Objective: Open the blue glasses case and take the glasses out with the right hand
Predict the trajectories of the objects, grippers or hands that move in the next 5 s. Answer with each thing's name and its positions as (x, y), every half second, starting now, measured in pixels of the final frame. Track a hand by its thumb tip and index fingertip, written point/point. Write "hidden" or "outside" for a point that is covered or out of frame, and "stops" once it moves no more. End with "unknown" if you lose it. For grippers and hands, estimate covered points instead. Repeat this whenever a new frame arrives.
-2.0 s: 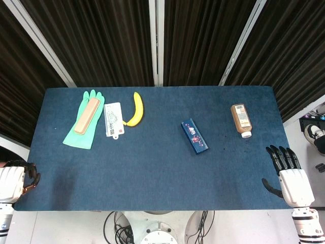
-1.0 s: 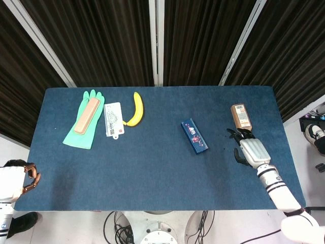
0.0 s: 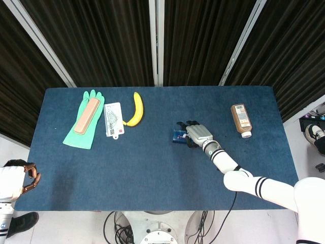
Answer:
blue glasses case: (190, 138) (188, 140) (188, 140) (188, 140) (188, 140) (192, 147) (190, 144) (188, 139) (187, 136) (183, 137) (175, 138)
thin-framed glasses: hidden hidden hidden hidden hidden hidden hidden (190, 142) (190, 142) (187, 142) (179, 144)
right robot hand: (186, 137)/(177, 123) (188, 147)/(177, 123) (192, 145)/(179, 125) (190, 145)/(179, 128) (190, 144)/(182, 132) (195, 151)/(185, 139) (190, 146)/(179, 130) (183, 138)/(173, 120) (194, 135)/(184, 117) (209, 140)/(200, 124) (196, 143)/(186, 128)

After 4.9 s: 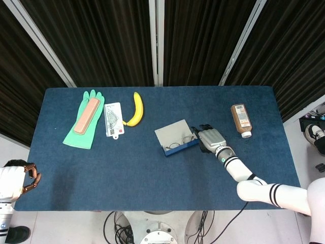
blue glasses case: (177, 138) (167, 139) (166, 140) (179, 147) (186, 151) (184, 156) (182, 160) (182, 160) (182, 160) (183, 160) (183, 157)
thin-framed glasses: (181, 143) (171, 145) (171, 144) (183, 144) (190, 143) (184, 148) (179, 153) (178, 154) (178, 154) (179, 153) (178, 150)
right robot hand: (200, 141)/(191, 128) (179, 147)/(166, 130) (161, 163)/(148, 150) (189, 159)/(178, 144) (205, 148)/(195, 132) (187, 144)/(175, 130) (176, 151)/(162, 132) (179, 150)/(171, 137) (179, 149)/(173, 140) (179, 149)/(173, 141) (178, 147)/(172, 138)

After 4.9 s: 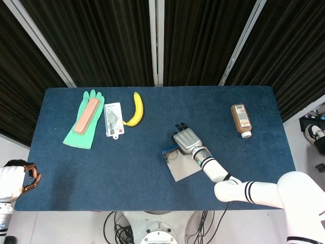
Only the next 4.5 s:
blue glasses case: (183, 159) (180, 148) (174, 144) stops
thin-framed glasses: (179, 152) (175, 141) (171, 139) (174, 151) (177, 159) (177, 159) (177, 159) (177, 160) (159, 169) (148, 174)
right robot hand: (179, 149)/(173, 140) (176, 139)/(170, 131) (172, 139)/(165, 127) (171, 139)/(164, 127) (172, 143)/(161, 126) (177, 152)/(169, 141) (177, 157)/(171, 150) (175, 158)/(169, 152) (158, 168)/(152, 161) (151, 167)/(138, 156)

